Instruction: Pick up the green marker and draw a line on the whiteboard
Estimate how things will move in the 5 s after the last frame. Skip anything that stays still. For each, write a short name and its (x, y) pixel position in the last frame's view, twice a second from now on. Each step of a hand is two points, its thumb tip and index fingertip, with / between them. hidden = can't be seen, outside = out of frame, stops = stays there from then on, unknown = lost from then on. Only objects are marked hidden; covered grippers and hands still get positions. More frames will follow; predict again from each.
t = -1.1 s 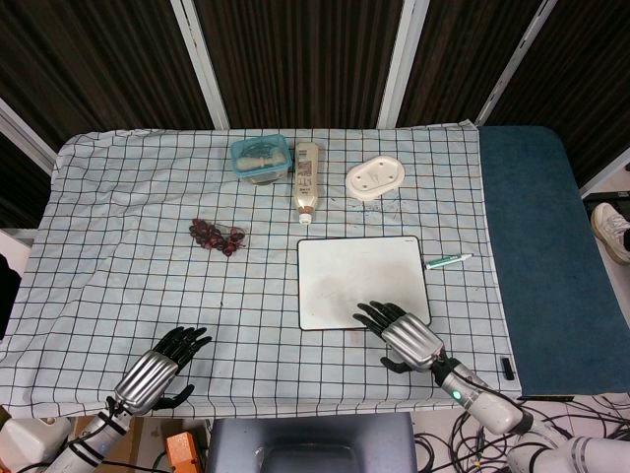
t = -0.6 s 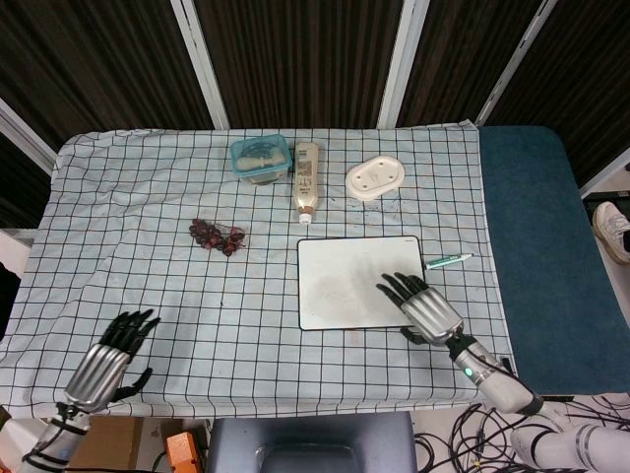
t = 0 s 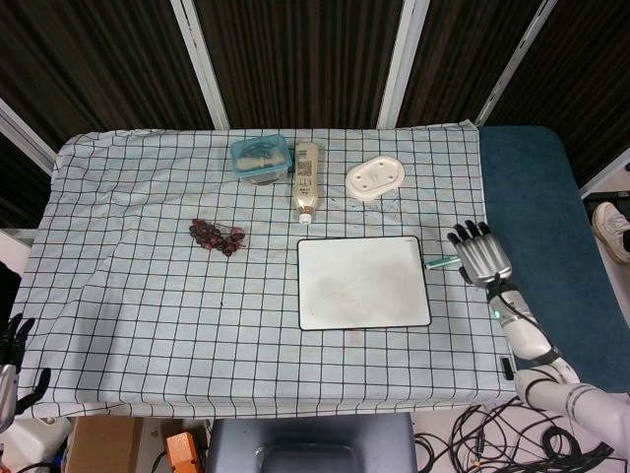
green marker: (449, 261) (449, 261) (449, 262) (451, 265) (452, 266) (450, 265) (428, 264) (386, 265) (376, 266) (383, 265) (397, 264)
right robot hand: (461, 268)/(448, 235) (447, 270)/(439, 242) (439, 270)/(433, 247) (440, 271)/(433, 249) (441, 272)/(434, 252) (439, 271)/(433, 253) (418, 267)/(416, 253) (376, 267)/(379, 256) (366, 268)/(370, 258) (373, 267)/(377, 257) (388, 265)/(392, 256)

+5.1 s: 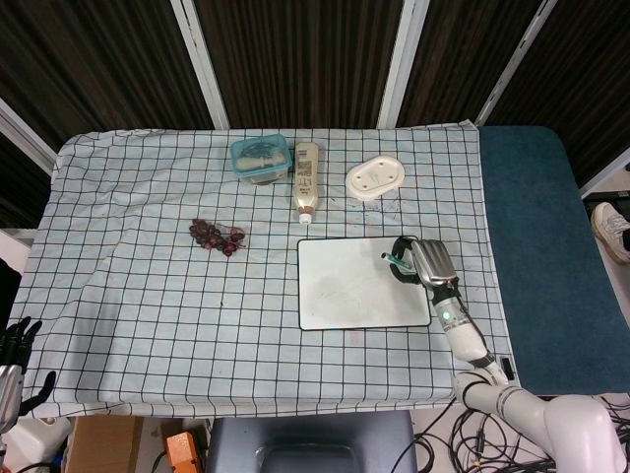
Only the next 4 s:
green marker: (401, 264) (398, 263) (378, 279) (380, 279) (391, 279) (404, 278) (412, 276) (461, 273) (488, 285)
left robot hand: (53, 372)/(41, 321) (53, 371)/(42, 321) (54, 371)/(43, 320) (55, 372)/(44, 321) (56, 372)/(45, 322) (57, 371)/(46, 321) (58, 371)/(46, 321) (61, 371)/(51, 321) (67, 371)/(58, 320)
right robot hand: (392, 265)/(396, 256) (388, 264)/(391, 255) (367, 282)/(371, 272) (370, 282)/(373, 272) (380, 282)/(384, 272) (394, 280)/(398, 270) (403, 278)/(406, 268) (453, 278)/(453, 265) (481, 292)/(476, 275)

